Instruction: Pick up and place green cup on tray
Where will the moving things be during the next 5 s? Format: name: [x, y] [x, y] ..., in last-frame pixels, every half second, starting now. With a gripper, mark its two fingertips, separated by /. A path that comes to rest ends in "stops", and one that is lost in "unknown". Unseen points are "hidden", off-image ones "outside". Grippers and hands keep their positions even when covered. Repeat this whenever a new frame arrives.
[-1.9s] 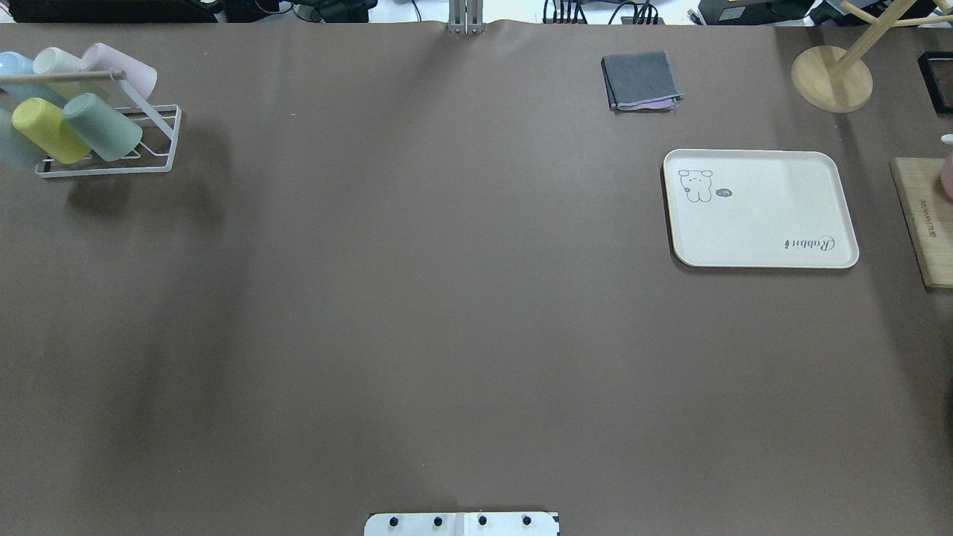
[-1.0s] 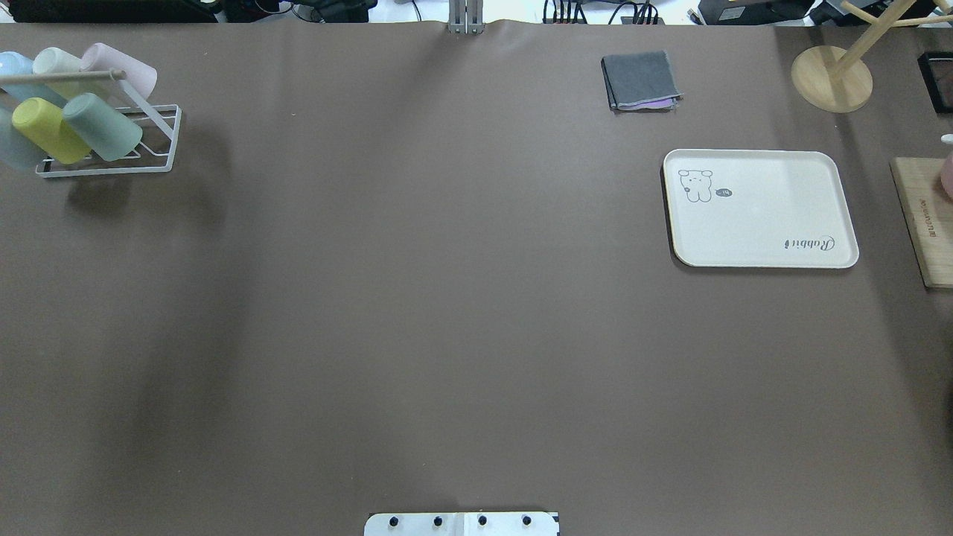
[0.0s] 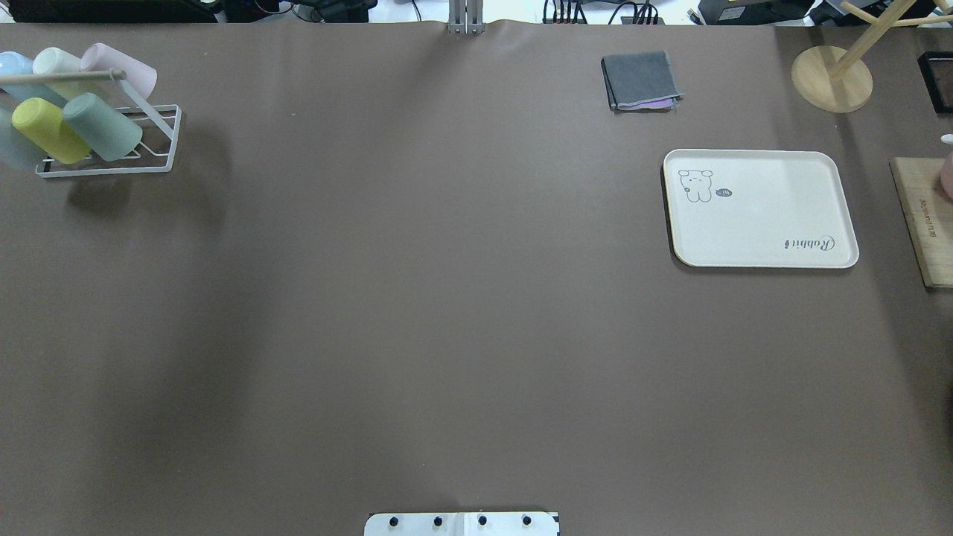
robot's left gripper: outside outside outside outside outside [91, 82]/[52, 132] [119, 120]/[65, 154] [113, 138]/[63, 169] [142, 137]/[93, 165] [158, 135]/[108, 160] [156, 136]/[107, 162]
robot's right gripper: outside outside outside [914, 195]/outside [873, 208]/[926, 205] [848, 206]/[900, 203] [839, 206]/[889, 201] [833, 207]/[880, 203] [826, 214]/[872, 213] [827, 220]/[865, 218] [833, 223]/[849, 222]

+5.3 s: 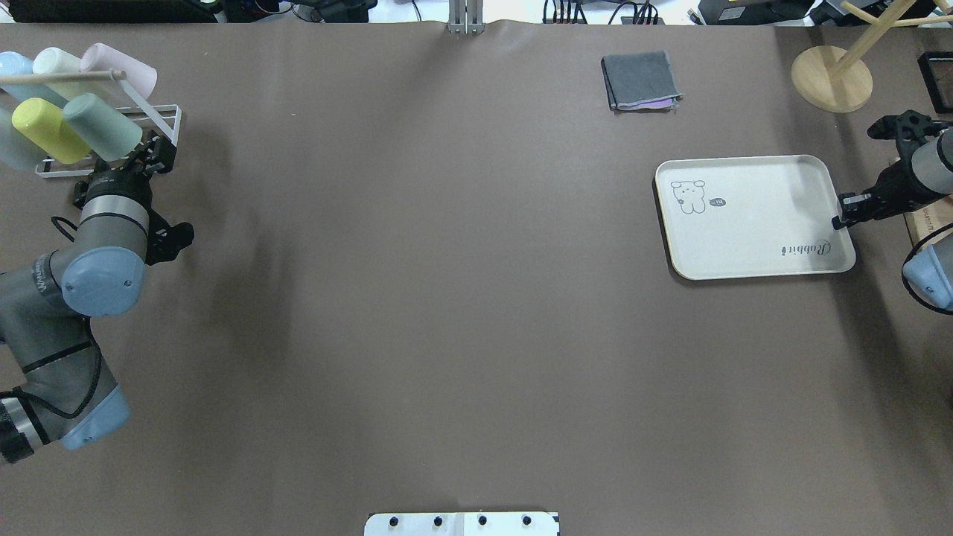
white rectangular tray: [755, 217] [751, 215] [752, 206] [751, 176] [706, 153] [596, 176] [487, 199] [474, 222] [468, 232] [464, 239] [462, 244]
robot's left gripper: [154, 136]/[106, 162] [141, 126]/[93, 153] [138, 113]/[91, 140] [140, 112]/[95, 140] [143, 113]/[98, 140] [147, 112]/[103, 139] [146, 114]/[102, 141] [142, 116]/[101, 141] [138, 119]/[102, 142] [144, 114]/[107, 135] [143, 107]/[105, 127]
robot's right gripper: [836, 224]/[841, 224] [832, 223]/[836, 223] [841, 208]/[844, 208] [856, 181]/[858, 181] [806, 145]/[809, 146] [664, 175]/[667, 176] [582, 209]/[584, 210] [566, 232]/[568, 233] [561, 239]/[563, 239] [554, 247]/[556, 247] [551, 248]/[554, 248]

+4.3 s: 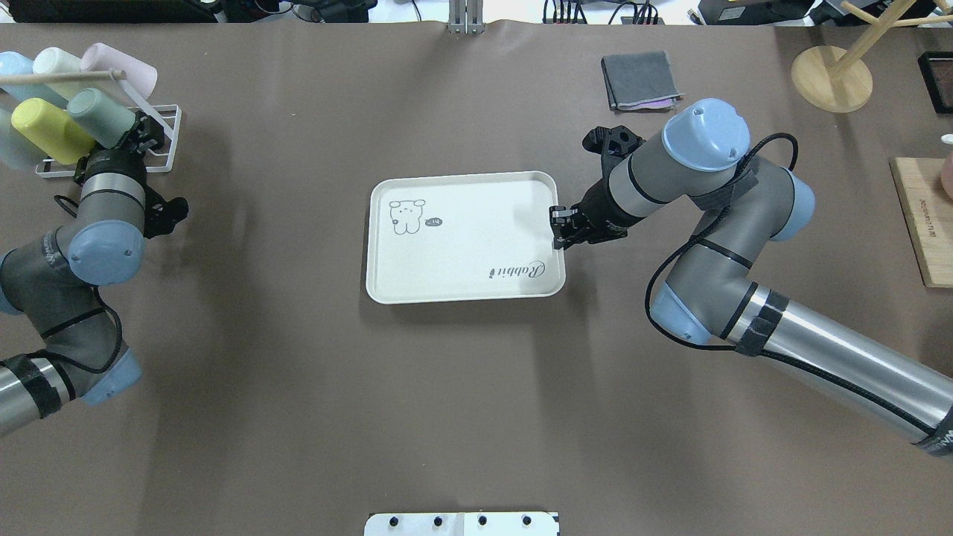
green cup: [104, 121] [101, 114] [98, 108] [88, 102] [73, 83] [57, 57] [42, 31] [63, 47] [174, 98] [318, 163] [389, 201]
robot's left gripper: [142, 117]/[106, 138] [144, 110]/[106, 130] [140, 105]/[101, 124] [131, 102]/[91, 121] [119, 90]/[77, 108] [98, 64]/[53, 83] [93, 33]/[58, 58] [102, 25]/[99, 69] [182, 67]/[207, 112] [326, 139]/[354, 173] [383, 176]/[415, 205]
robot's right gripper: [557, 244]/[559, 245] [552, 247]/[554, 247] [542, 245]/[566, 248] [572, 200]/[619, 209] [688, 161]/[736, 160] [800, 187]/[850, 172] [932, 185]/outside outside outside outside outside

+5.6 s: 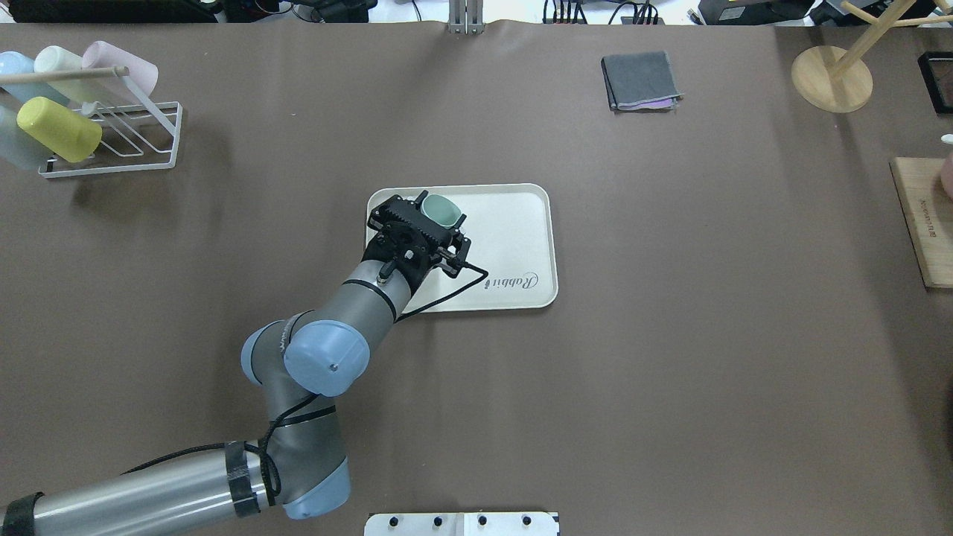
green cup: [436, 220] [454, 215] [462, 213] [455, 221] stops
robot's left gripper: [429, 195]/[462, 217] [461, 189]/[496, 205] [451, 192]/[485, 206] [443, 199]/[477, 214] [438, 204]/[472, 219] [436, 204]/[473, 220] stops

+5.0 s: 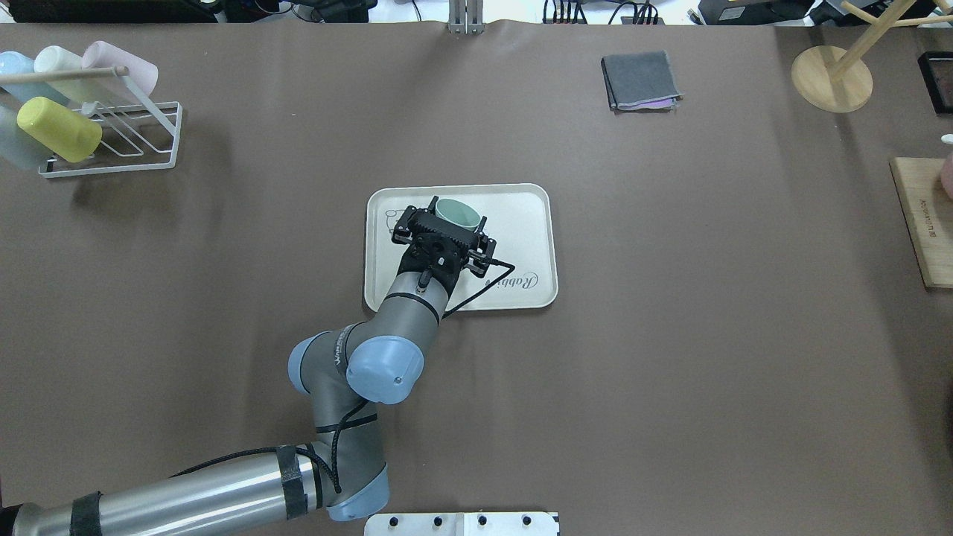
robot's left gripper: [438, 201]/[480, 219] [436, 201]/[482, 221] [437, 200]/[482, 220] [432, 192]/[482, 216] [431, 156]/[485, 187] [362, 99]/[416, 132] [221, 25]/[277, 56] outside outside outside outside

